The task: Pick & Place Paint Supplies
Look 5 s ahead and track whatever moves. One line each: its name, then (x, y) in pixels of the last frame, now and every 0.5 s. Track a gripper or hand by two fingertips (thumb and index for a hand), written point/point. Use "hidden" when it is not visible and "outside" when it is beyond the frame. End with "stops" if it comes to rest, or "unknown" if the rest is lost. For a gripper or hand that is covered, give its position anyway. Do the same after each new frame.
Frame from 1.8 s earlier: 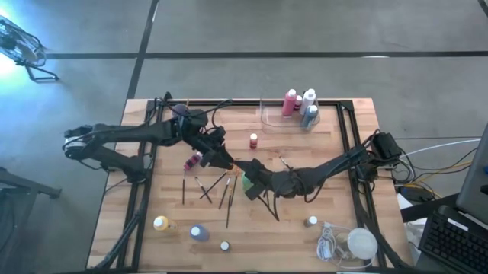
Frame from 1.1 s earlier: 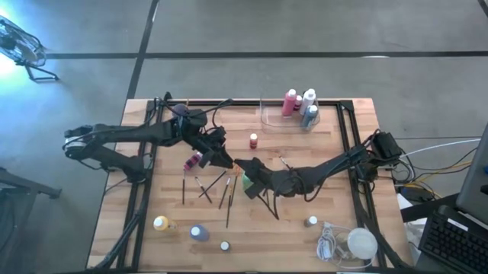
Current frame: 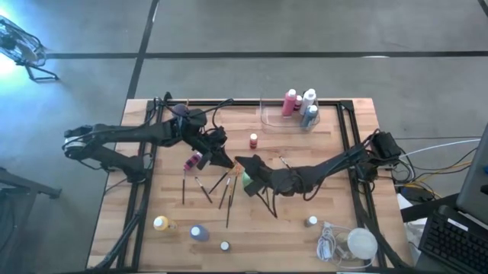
black paintbrush with red bristles: (221, 180) (220, 175) (214, 163) (207, 120) (181, 92) (178, 91) (175, 94) (177, 99) (179, 102) (181, 108) (184, 111)
robot's left gripper: (233, 165)/(233, 165) (230, 162)/(230, 162) (218, 150)/(218, 150) (207, 106)/(207, 107) (182, 82)/(182, 82) (179, 82)/(179, 83) (175, 86)/(175, 86) (178, 90)/(179, 90) (180, 93)/(180, 93) (182, 98)/(182, 98) (183, 102)/(184, 103)
robot's right gripper: (237, 158)/(236, 157) (252, 136)/(255, 130) (253, 157)/(253, 146) (265, 134)/(267, 127) (272, 124)/(275, 119) stops

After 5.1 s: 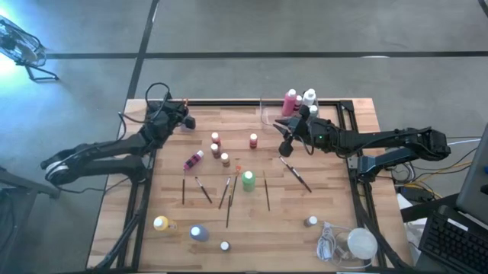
robot's left gripper: (184, 103)/(184, 103) (183, 103)/(187, 104) (195, 95)/(198, 97) (212, 110)/(212, 115) (218, 131)/(218, 136) (223, 132)/(224, 137) (220, 127)/(221, 131) (215, 125)/(216, 130) (207, 124)/(208, 129) (199, 127)/(201, 132) (199, 127)/(201, 132)
robot's right gripper: (273, 124)/(274, 121) (273, 124)/(275, 121) (272, 126)/(275, 120) (272, 126)/(275, 120) (273, 125)/(275, 121) (272, 125)/(275, 122) (261, 132)/(264, 125) (256, 134)/(258, 125) (249, 138)/(250, 127) stops

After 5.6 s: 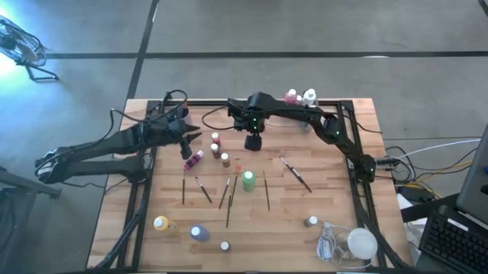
robot's right gripper: (254, 142)/(256, 133) (255, 142)/(256, 134) (254, 142)/(255, 137) (253, 141)/(253, 136) (256, 126)/(256, 121) (269, 103)/(270, 98) (271, 101)/(273, 97) (274, 100)/(276, 95) (273, 103)/(275, 99) stops

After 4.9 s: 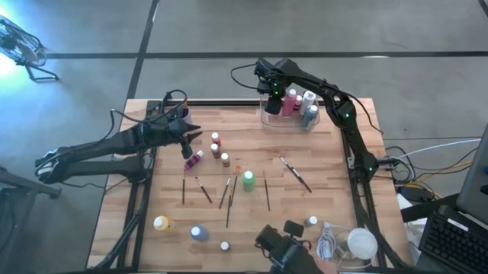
hand on the right: (296, 261)/(307, 248) (298, 260)/(309, 246) (299, 258)/(311, 242) (302, 259)/(314, 242) (307, 262)/(318, 247) outside outside outside outside outside outside
robot's right gripper: (275, 104)/(276, 100) (278, 106)/(280, 101) (280, 104)/(282, 97) (279, 99)/(281, 92) (282, 92)/(284, 86) (280, 97)/(282, 95) (281, 123)/(282, 121) (278, 141)/(280, 136) (278, 152)/(282, 146) (276, 155)/(281, 149) (275, 157)/(279, 151)

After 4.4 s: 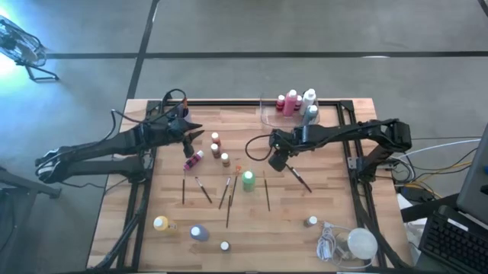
black paintbrush with pale tip: (293, 171) (293, 171) (293, 171) (293, 171) (293, 171) (293, 171) (293, 171) (293, 171) (289, 167) (281, 158) hidden
thin black paintbrush: (300, 178) (300, 178) (300, 178) (300, 178) (300, 178) (300, 178) (303, 174) (307, 169) (312, 163) (317, 157) hidden
robot's right gripper: (277, 155)/(282, 149) (275, 156)/(279, 151) (274, 158)/(279, 152) (277, 157)/(282, 152) (276, 159)/(281, 154) (277, 159)/(280, 156) (278, 161)/(280, 160) (279, 161)/(279, 161) (275, 159)/(275, 159) (264, 142)/(264, 142) (244, 138)/(244, 138)

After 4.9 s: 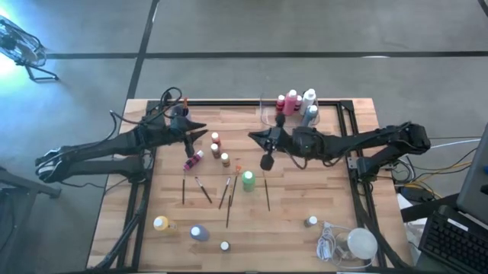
black paintbrush with pale tip: hidden (246, 151) (245, 151) (245, 151) (245, 151) (245, 151) (245, 151) (236, 142) (228, 133) (200, 111) hidden
robot's left gripper: (206, 124)/(208, 129) (215, 134)/(215, 140) (224, 142)/(223, 148) (236, 143)/(234, 149) (237, 145)/(235, 151) (237, 144)/(236, 150) (237, 146)/(237, 147) (237, 147)/(237, 147) (225, 130)/(225, 130) (200, 106)/(200, 106) (183, 92)/(183, 92)
robot's right gripper: (248, 135)/(248, 135) (236, 145)/(236, 145) (233, 146)/(233, 146) (232, 147)/(232, 147) (232, 145)/(232, 145) (233, 145)/(233, 145) (233, 145)/(233, 145) (233, 146)/(233, 145) (250, 149)/(252, 140) (266, 139)/(270, 130) (267, 140)/(272, 133)

